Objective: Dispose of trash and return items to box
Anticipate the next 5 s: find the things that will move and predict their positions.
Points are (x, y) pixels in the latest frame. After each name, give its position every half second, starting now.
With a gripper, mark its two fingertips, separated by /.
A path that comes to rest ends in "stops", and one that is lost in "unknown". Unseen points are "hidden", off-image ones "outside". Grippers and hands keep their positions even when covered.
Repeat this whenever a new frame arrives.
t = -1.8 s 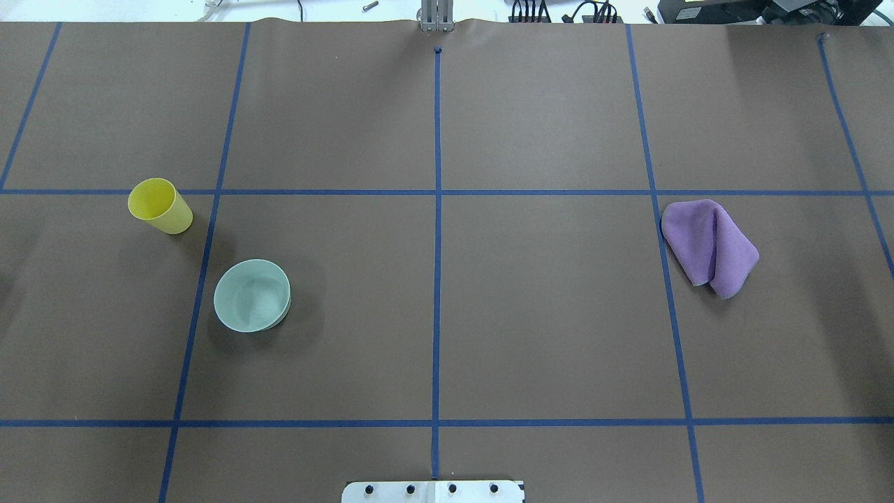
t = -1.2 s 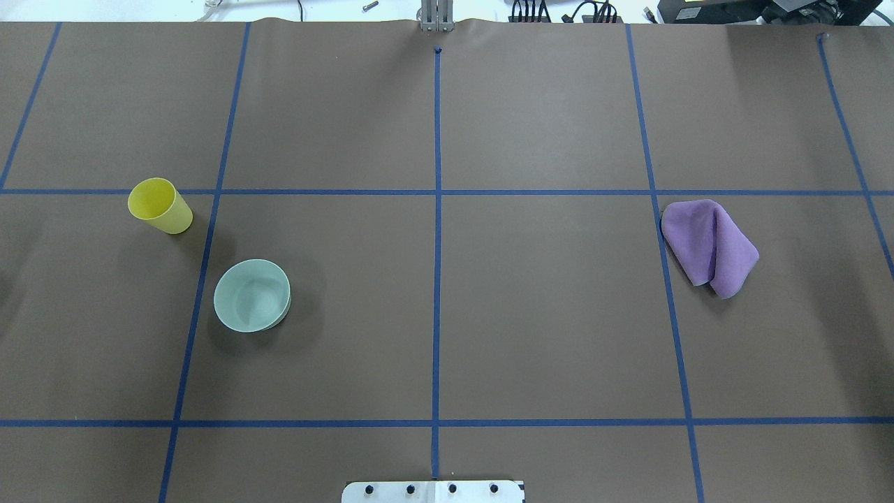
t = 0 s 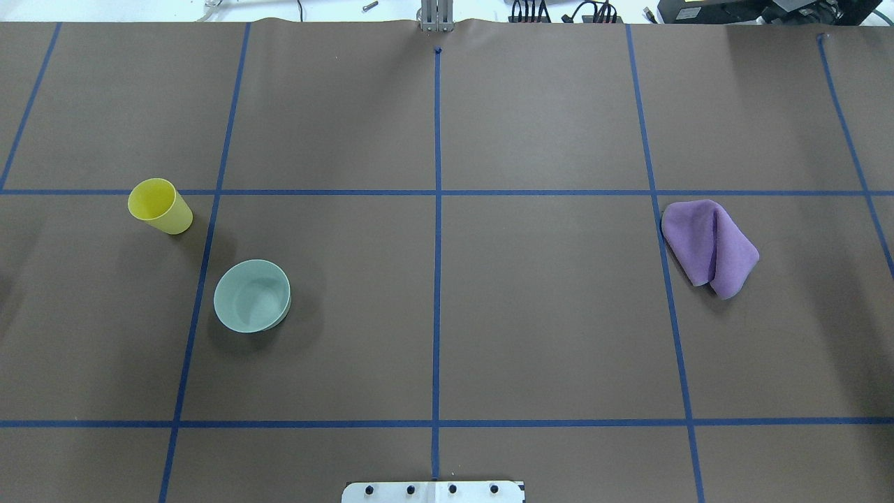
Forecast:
yellow cup: (161, 205) (161, 205) (161, 205) (161, 205) (161, 205) (161, 205) (162, 205) (138, 190) (106, 170) hidden hidden
robot's left gripper: outside (28, 176)/(85, 169) (74, 191)/(129, 184) (83, 193)/(137, 186) (83, 199)/(137, 191) (105, 207)/(155, 198) (124, 215)/(162, 208) (148, 213)/(149, 213) (2, 176)/(3, 176) outside outside

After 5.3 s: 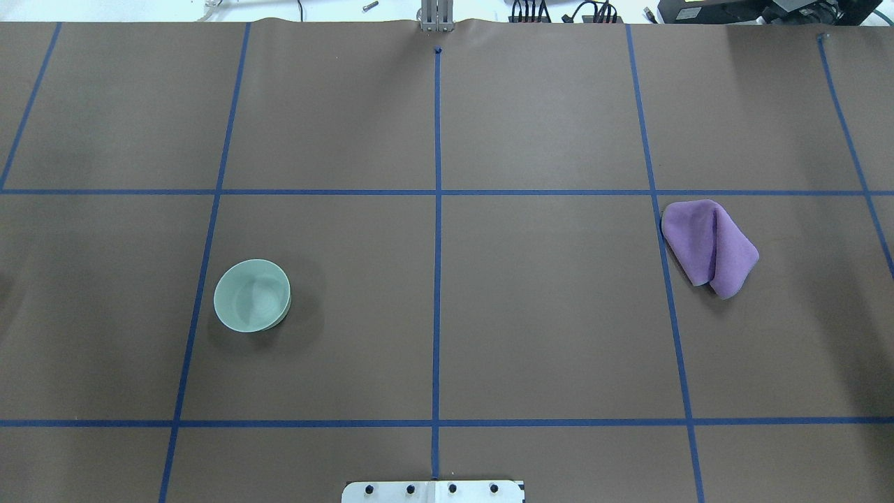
pale green bowl: (253, 295) (253, 295) (253, 295) (253, 295) (253, 295) (253, 295) (253, 295) (253, 295) (253, 294) (256, 286) (236, 260)
robot's left gripper: outside outside outside outside outside outside (90, 230)/(147, 216) (176, 278)/(229, 267) (197, 293)/(240, 285) (221, 293)/(233, 291) (217, 277)/(219, 276)

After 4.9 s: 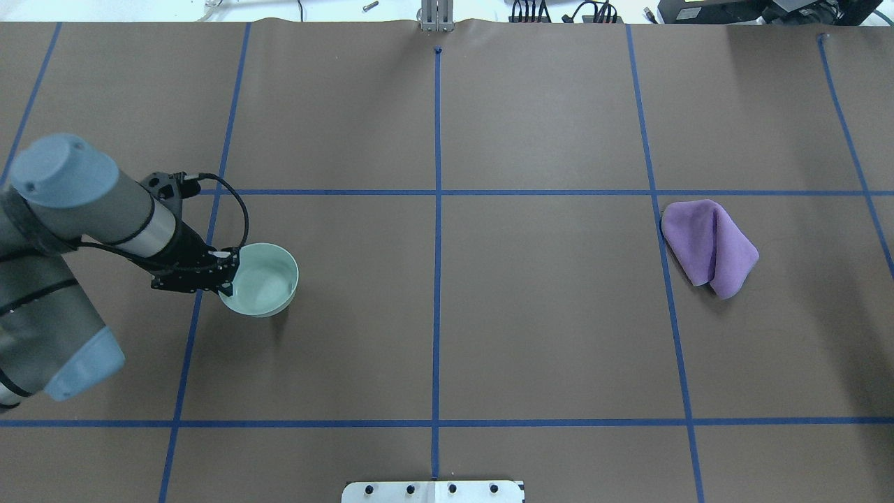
pale green bowl: (258, 279) (157, 193) hidden hidden hidden hidden hidden hidden hidden hidden hidden
purple cloth: (710, 246) (710, 246) (710, 246) (710, 246) (711, 244) (719, 232) (727, 221) (767, 209) (843, 196) hidden hidden
robot's left gripper: (225, 290)/(227, 289) (132, 210)/(134, 209) outside outside outside outside outside outside outside outside outside
robot's right gripper: outside (861, 261)/outside (748, 243)/(796, 239) (680, 238)/(726, 235) (677, 232)/(710, 229) (710, 217)/(711, 217) (750, 204)/(751, 204) (763, 204)/(764, 204) (863, 181)/(864, 181) outside outside

